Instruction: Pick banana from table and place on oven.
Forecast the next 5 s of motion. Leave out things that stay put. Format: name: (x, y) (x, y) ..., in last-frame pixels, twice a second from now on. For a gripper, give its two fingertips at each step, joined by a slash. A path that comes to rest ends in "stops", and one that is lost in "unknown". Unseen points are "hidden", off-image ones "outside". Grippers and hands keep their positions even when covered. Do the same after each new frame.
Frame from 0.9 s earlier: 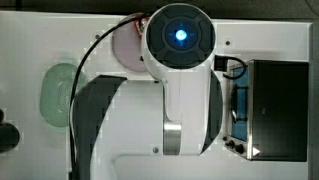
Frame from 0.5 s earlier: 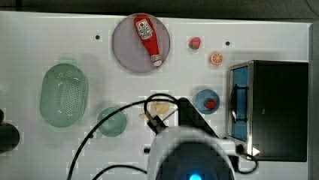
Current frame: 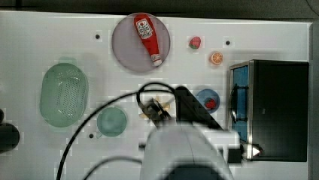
peeled yellow banana: (158, 108) (158, 108) (158, 108) (158, 107) (159, 107) (166, 105) (185, 102) (204, 99) (241, 106) (272, 112) hidden
gripper: (182, 136)/(158, 108) (172, 112)/(155, 93) (167, 121)/(153, 105) (165, 112)/(150, 97) (160, 116)/(153, 108) (163, 109)/(157, 102) (163, 109)/(156, 101) (190, 95)/(180, 83) (265, 108)/(259, 98) (290, 130)/(282, 120) (299, 117)/(279, 99)

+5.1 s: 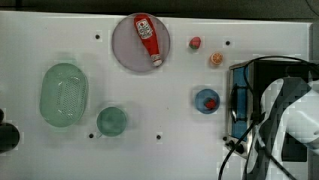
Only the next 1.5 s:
gripper: (298, 116)/(276, 97) (278, 115)/(253, 94) (212, 110)/(190, 79) (162, 122)/(140, 92)

